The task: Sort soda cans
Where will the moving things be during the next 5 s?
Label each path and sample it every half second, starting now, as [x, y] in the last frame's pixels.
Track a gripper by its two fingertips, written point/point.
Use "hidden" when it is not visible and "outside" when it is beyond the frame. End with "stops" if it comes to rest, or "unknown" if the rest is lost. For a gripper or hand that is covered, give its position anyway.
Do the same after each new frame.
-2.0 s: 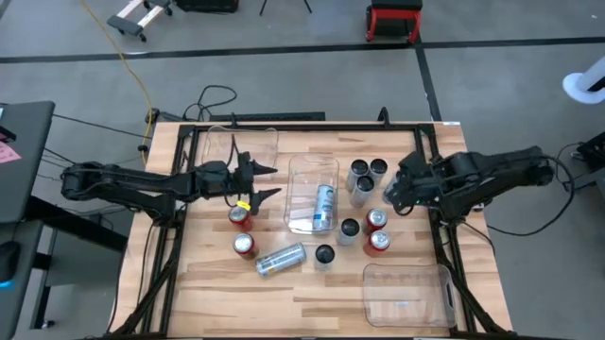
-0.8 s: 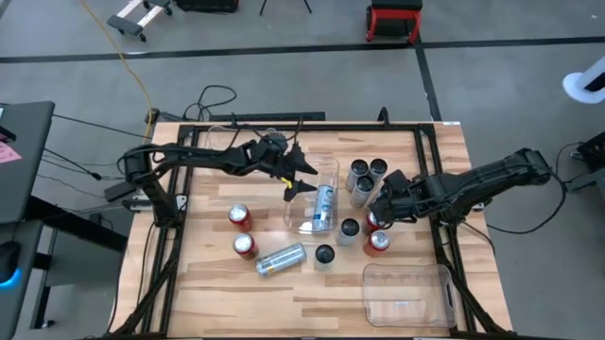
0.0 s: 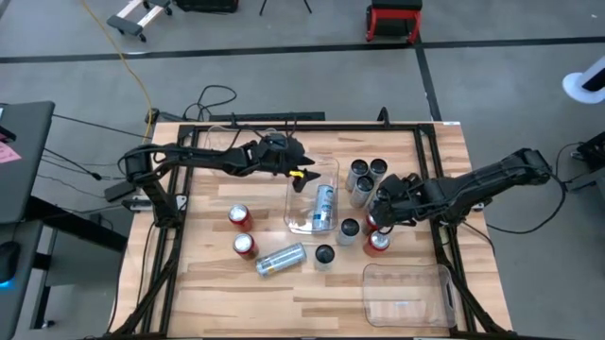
tall silver-blue can: [323, 208] [323, 208] [323, 208] [323, 208] [323, 208] [322, 208] [322, 208] [318, 206] [314, 205] stops
robot's left gripper: [315, 164]/[320, 176] [314, 168]/[320, 180] [312, 165]/[320, 175] [310, 181]/[322, 186] [324, 186]/[338, 189] [317, 193]/[332, 197] [314, 192]/[328, 198] [306, 196]/[319, 202] [310, 193]/[321, 197] [319, 175]/[328, 179] [314, 191]/[325, 197]
robot's right gripper: [373, 201]/[389, 187] [372, 199]/[389, 182] [382, 164]/[401, 148] [399, 152]/[412, 146] [412, 168]/[418, 154] [419, 171]/[422, 156] [420, 168]/[423, 154] [417, 168]/[421, 155] stops

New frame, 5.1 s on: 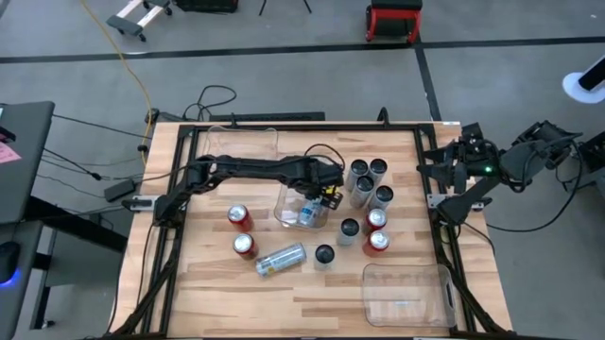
tall silver-blue can: [311, 204] [303, 203] [318, 197] [336, 173] [334, 163] [327, 161] [327, 160] [330, 158] [331, 158] [330, 158] [316, 165]
robot's left gripper: [312, 192]/[325, 199] [298, 197]/[313, 206] [316, 192]/[327, 199] [332, 162]/[343, 174] [336, 152]/[347, 168] [327, 150]/[339, 166] [327, 149]/[339, 166] [328, 149]/[340, 166] [327, 149]/[339, 166] [307, 143]/[323, 164] [262, 136]/[280, 155]
robot's right gripper: [415, 170]/[420, 156] [415, 170]/[420, 156] [415, 170]/[420, 156] [404, 161]/[415, 148] [363, 166]/[370, 145] [337, 163]/[341, 143] [355, 141]/[360, 122] [335, 168]/[335, 149] [332, 162]/[333, 150] [335, 153]/[338, 140] [311, 167]/[317, 154]

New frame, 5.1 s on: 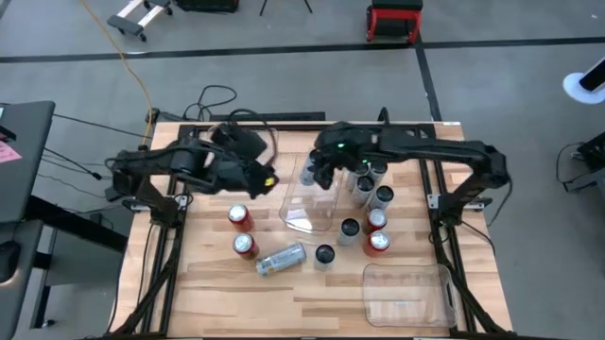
robot's left gripper: [256, 136]/[274, 155] [259, 155]/[271, 173] [254, 159]/[265, 176] [255, 162]/[265, 179] [254, 162]/[264, 179] [255, 165]/[264, 183] [255, 165]/[265, 182] [255, 165]/[264, 182] [253, 169]/[263, 185] [252, 168]/[263, 184] [251, 165]/[262, 180]
robot's right gripper: [307, 167]/[314, 155] [298, 163]/[306, 152] [296, 165]/[305, 154] [292, 167]/[304, 153] [301, 158]/[316, 143] [340, 211]/[340, 185] [356, 241]/[354, 212] [350, 237]/[348, 209] [351, 241]/[350, 214] [350, 240]/[349, 218] [346, 235]/[346, 218]

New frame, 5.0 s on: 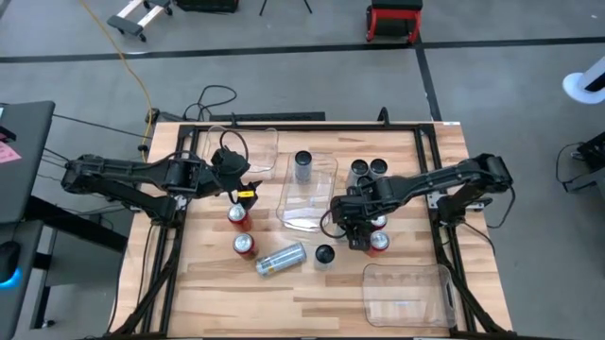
tall silver-blue can: [346, 230] [340, 213] [333, 197] [327, 184] [322, 172] stops
robot's left gripper: [251, 165]/[262, 180] [251, 164]/[262, 179] [253, 162]/[264, 177] [254, 160]/[266, 173] [253, 158]/[266, 171] [254, 160]/[266, 172] [258, 159]/[270, 172] [273, 165]/[279, 181] [286, 195]/[288, 208] [294, 231]/[294, 245] [292, 246]/[292, 260]
robot's right gripper: [346, 235]/[346, 218] [346, 220]/[347, 204] [334, 179]/[339, 163] [321, 170]/[324, 156] [321, 173]/[325, 159] [320, 176]/[324, 158] [319, 167]/[327, 148] [334, 176]/[339, 153] [344, 234]/[334, 207] [332, 269]/[323, 242] [323, 273]/[320, 247]

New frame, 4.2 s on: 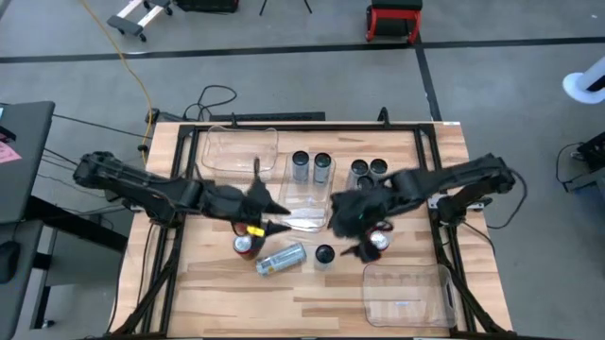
tall silver-blue can: [324, 258] [324, 258] [324, 258] [324, 258] [324, 257] [328, 250] [316, 221] [304, 192] [302, 188] [300, 185] [300, 183]
robot's left gripper: [291, 213]/[292, 227] [294, 237]/[294, 251] [292, 246]/[292, 261] [292, 244]/[292, 259] [292, 241]/[294, 255] [289, 238]/[290, 253] [285, 218]/[287, 233] [284, 211]/[287, 225] [280, 205]/[284, 218] [280, 198]/[285, 211] [278, 197]/[283, 210]
robot's right gripper: [340, 256]/[328, 229] [325, 271]/[319, 245] [326, 270]/[324, 244] [325, 265]/[325, 245] [328, 262]/[328, 245] [336, 253]/[335, 236] [320, 219]/[322, 204] [307, 196]/[310, 182] [301, 188]/[304, 175] [299, 185]/[302, 171] [298, 188]/[302, 171]

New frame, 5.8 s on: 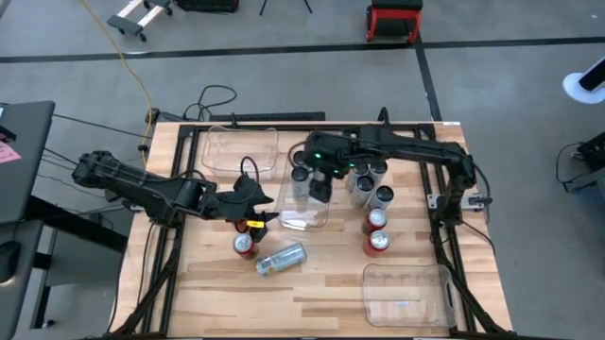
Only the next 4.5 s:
tall silver-blue can: [379, 202] [379, 202] [379, 202] [379, 202] [379, 202] [379, 202] [380, 201] [381, 194] [359, 190] [330, 184]
robot's right gripper: [309, 187]/[317, 166] [353, 187]/[365, 169] [383, 201]/[398, 187] [383, 204]/[404, 190] [376, 199]/[396, 184] [374, 201]/[391, 186] [379, 199]/[391, 190] [385, 191]/[397, 181] [365, 186]/[375, 175] [336, 183]/[345, 171]

